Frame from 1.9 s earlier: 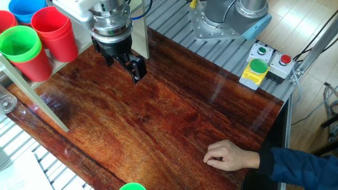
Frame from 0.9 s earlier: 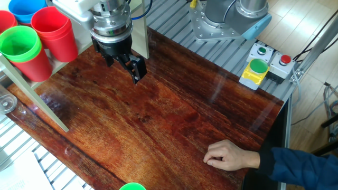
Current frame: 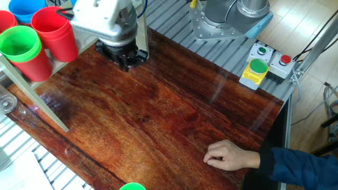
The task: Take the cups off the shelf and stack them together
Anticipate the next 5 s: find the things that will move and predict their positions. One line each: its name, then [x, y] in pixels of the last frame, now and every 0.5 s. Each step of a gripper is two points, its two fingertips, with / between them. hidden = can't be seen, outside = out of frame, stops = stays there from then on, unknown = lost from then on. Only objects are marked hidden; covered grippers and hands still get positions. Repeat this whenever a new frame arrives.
gripper: [126, 67]/[125, 67] [132, 58]/[132, 58] [136, 35]/[136, 35] [139, 26]/[139, 26] [149, 33]/[148, 33] [142, 32]/[141, 32] [136, 19]/[133, 19] outside outside outside outside

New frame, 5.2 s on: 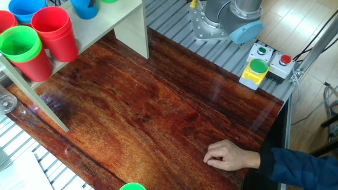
blue cup stack: [83, 5] [83, 5] [83, 5] [83, 5] [83, 4] [94, 3] [110, 8] [130, 26] [141, 38] [146, 44] [152, 52]
green cup stack: [109, 1] [109, 1] [109, 1] [107, 1] [106, 2] [120, 1] [140, 5] [160, 24] [170, 40] [173, 48] [178, 54]
gripper: outside outside outside outside outside outside outside [150, 10]/[149, 10] [159, 34]/[159, 34] [158, 35]/[157, 35] [166, 43]/[165, 43]

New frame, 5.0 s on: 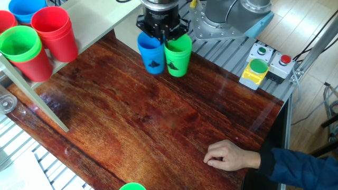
blue cup stack: [152, 52] [159, 61] [159, 76] [156, 85] [155, 89] stops
green cup stack: [178, 54] [184, 64] [183, 79] [180, 87] [179, 91] stops
gripper: [166, 44]/[165, 43] [174, 55]/[173, 55] [172, 69]/[171, 69] [169, 79]/[169, 79] [170, 85]/[165, 84] [172, 86]/[161, 85] [173, 85]/[163, 84] [181, 75]/[170, 75] [181, 50]/[171, 50] [166, 24]/[157, 23] [155, 16]/[154, 15]

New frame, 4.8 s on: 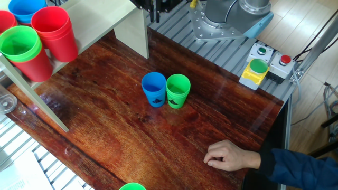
gripper: [160, 18]/[154, 17] [154, 13]/[154, 13] [152, 16]/[151, 16] [147, 19]/[143, 17] [135, 6]/outside outside outside outside outside stops

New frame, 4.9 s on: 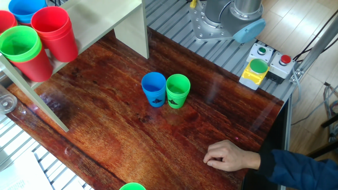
blue and red cup stack: [33, 21] [33, 21] [33, 21] [33, 21] [33, 21] [33, 21] [33, 21] [34, 20] [35, 20] [36, 19] [39, 16]
red cup stack: [55, 34] [55, 34] [55, 34] [55, 34] [55, 34] [55, 34] [55, 34] [56, 34] [57, 33] [59, 31] [62, 29]
gripper: outside outside outside outside outside [51, 1]/outside [45, 8]/[31, 1] [45, 14]/[32, 7] [45, 17]/[35, 11] [42, 15]/[41, 14] [49, 9]/[49, 8]

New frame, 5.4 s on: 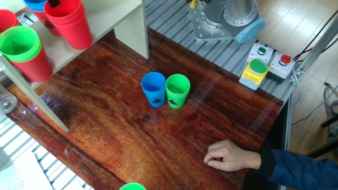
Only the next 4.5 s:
blue and red cup stack: [46, 10] [74, 9] [83, 8] [86, 7] [80, 6] [77, 7] [91, 15] [105, 23] [116, 30] [122, 33]
red cup stack: [69, 21] [96, 18] [107, 15] [113, 12] [109, 9] [109, 8] [123, 15] [137, 23] [149, 30] [154, 32]
gripper: [56, 2]/[55, 2] outside [104, 0]/[103, 0] outside outside outside outside [114, 7]/[114, 7] [138, 22]/[137, 22] [137, 22]/[137, 22]

